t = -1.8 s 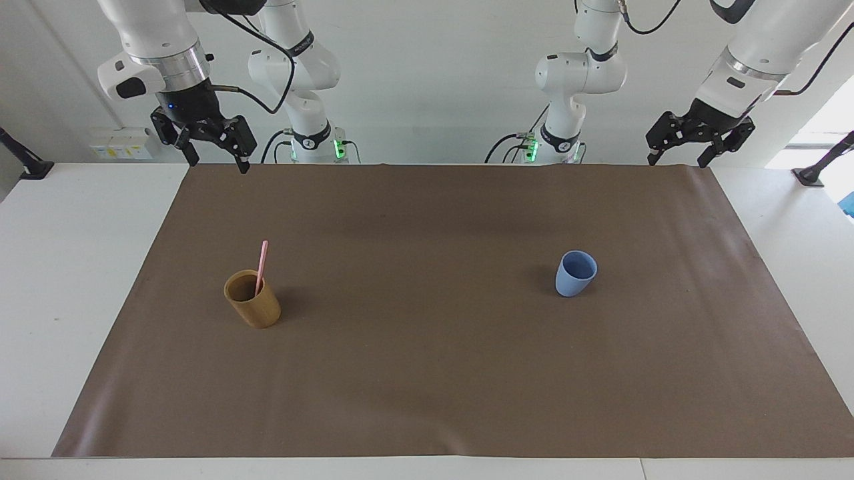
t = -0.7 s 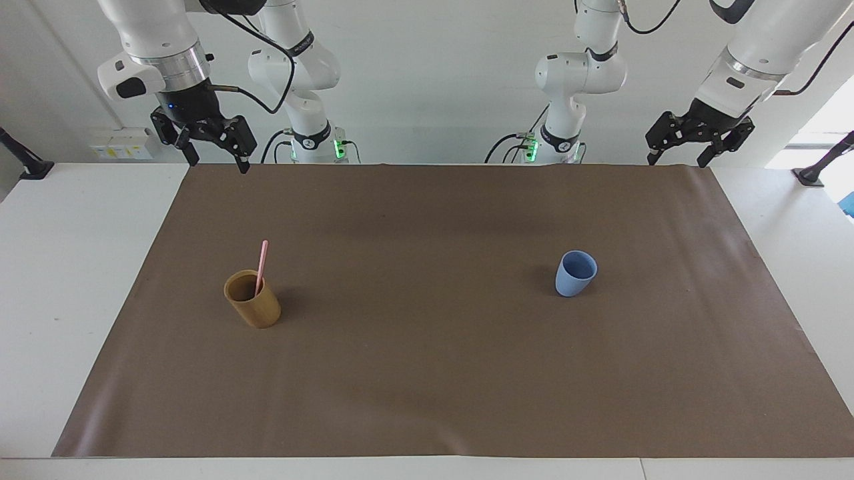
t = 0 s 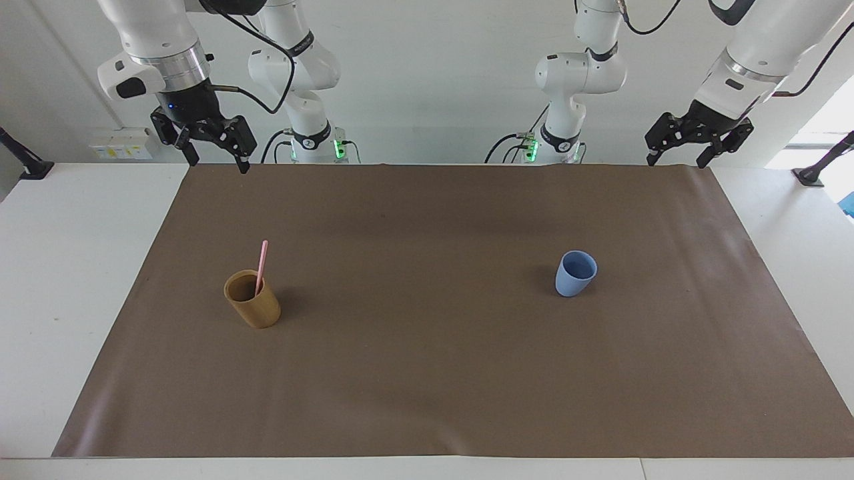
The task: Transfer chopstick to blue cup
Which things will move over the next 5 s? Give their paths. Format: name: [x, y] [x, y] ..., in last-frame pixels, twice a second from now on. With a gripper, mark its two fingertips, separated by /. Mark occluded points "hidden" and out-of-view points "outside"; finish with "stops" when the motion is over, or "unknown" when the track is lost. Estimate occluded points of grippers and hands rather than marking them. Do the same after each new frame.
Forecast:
blue cup: [575, 273] [575, 273] [575, 273] [575, 273] [575, 273] [578, 274] [563, 270] [507, 260] [452, 257] [428, 259] [419, 269]
robot's left gripper: [654, 162]/[701, 164] [650, 173]/[696, 175] [623, 231]/[664, 229] [592, 265]/[627, 259] [588, 273]/[621, 266] [594, 273]/[602, 272] [592, 271]/[594, 270] [516, 254]/[518, 253] [462, 257]/[464, 257] [441, 258]/[443, 258] [430, 266]/[438, 265]
robot's right gripper: [196, 163]/[244, 170] [196, 163]/[244, 170] [196, 163]/[244, 170] [196, 163]/[244, 170] [196, 163]/[244, 170] [199, 162]/[247, 169] [200, 163]/[247, 169] [201, 166]/[248, 173] [205, 171]/[252, 178] [204, 177]/[253, 181] [203, 181]/[254, 182]

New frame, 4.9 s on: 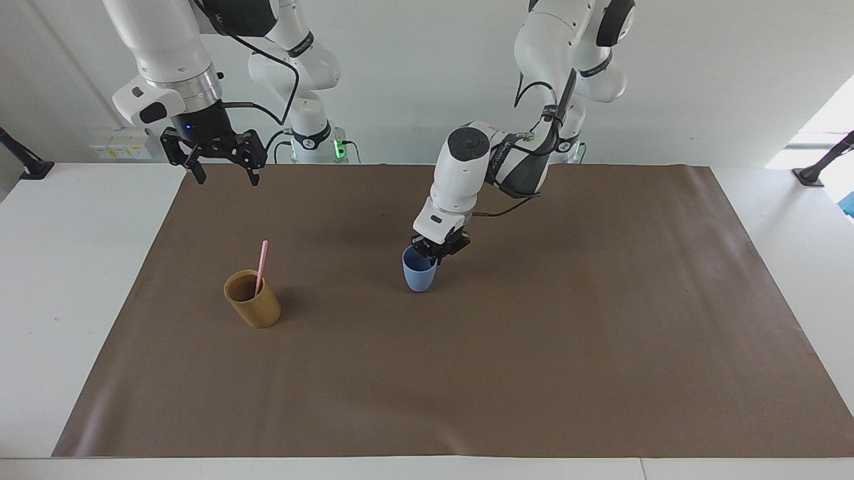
pink chopstick: [260, 280] [260, 280] [260, 280] [260, 280] [261, 280] [257, 272] [256, 247] [311, 222] [379, 207] [410, 213] [415, 238]
tan wooden cup: [252, 299] [252, 299] [252, 299] [252, 299] [257, 303] [266, 312] stops
robot's left gripper: [432, 265]/[436, 265] [424, 267]/[447, 264] [458, 245]/[496, 239] [562, 241]/[602, 238] [638, 230]/[681, 232] [652, 175]/[700, 178] [652, 158]/[701, 162] stops
robot's right gripper: [204, 180]/[254, 182] [202, 188]/[254, 185] [208, 215]/[257, 212] [248, 244]/[278, 240] [260, 246]/[264, 246] [250, 237]/[255, 237] [241, 203]/[246, 202] [301, 178]/[306, 178] [388, 158]/[392, 158] [406, 173]/[410, 173] [411, 200]/[415, 201]

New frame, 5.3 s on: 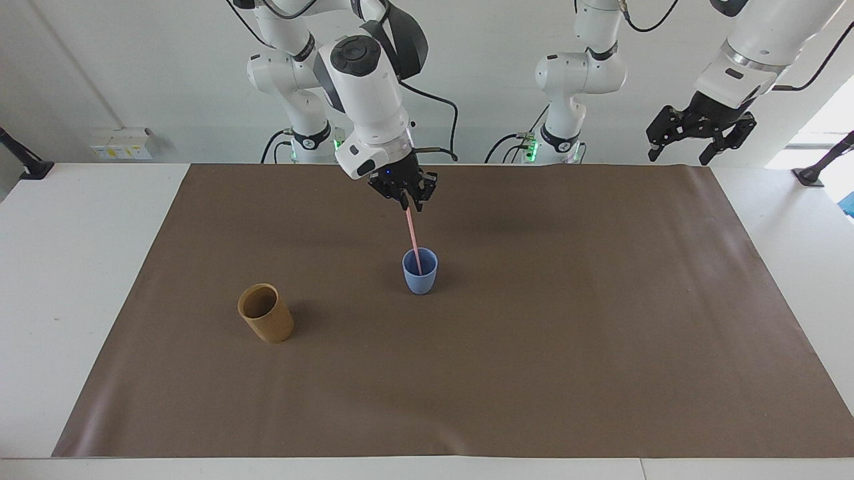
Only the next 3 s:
robot's right gripper: [407, 208]/[419, 208] [363, 205]/[406, 209] [259, 176]/[304, 180] [227, 145]/[275, 151] [208, 147]/[257, 152] [213, 146]/[262, 151] [215, 147]/[264, 151]

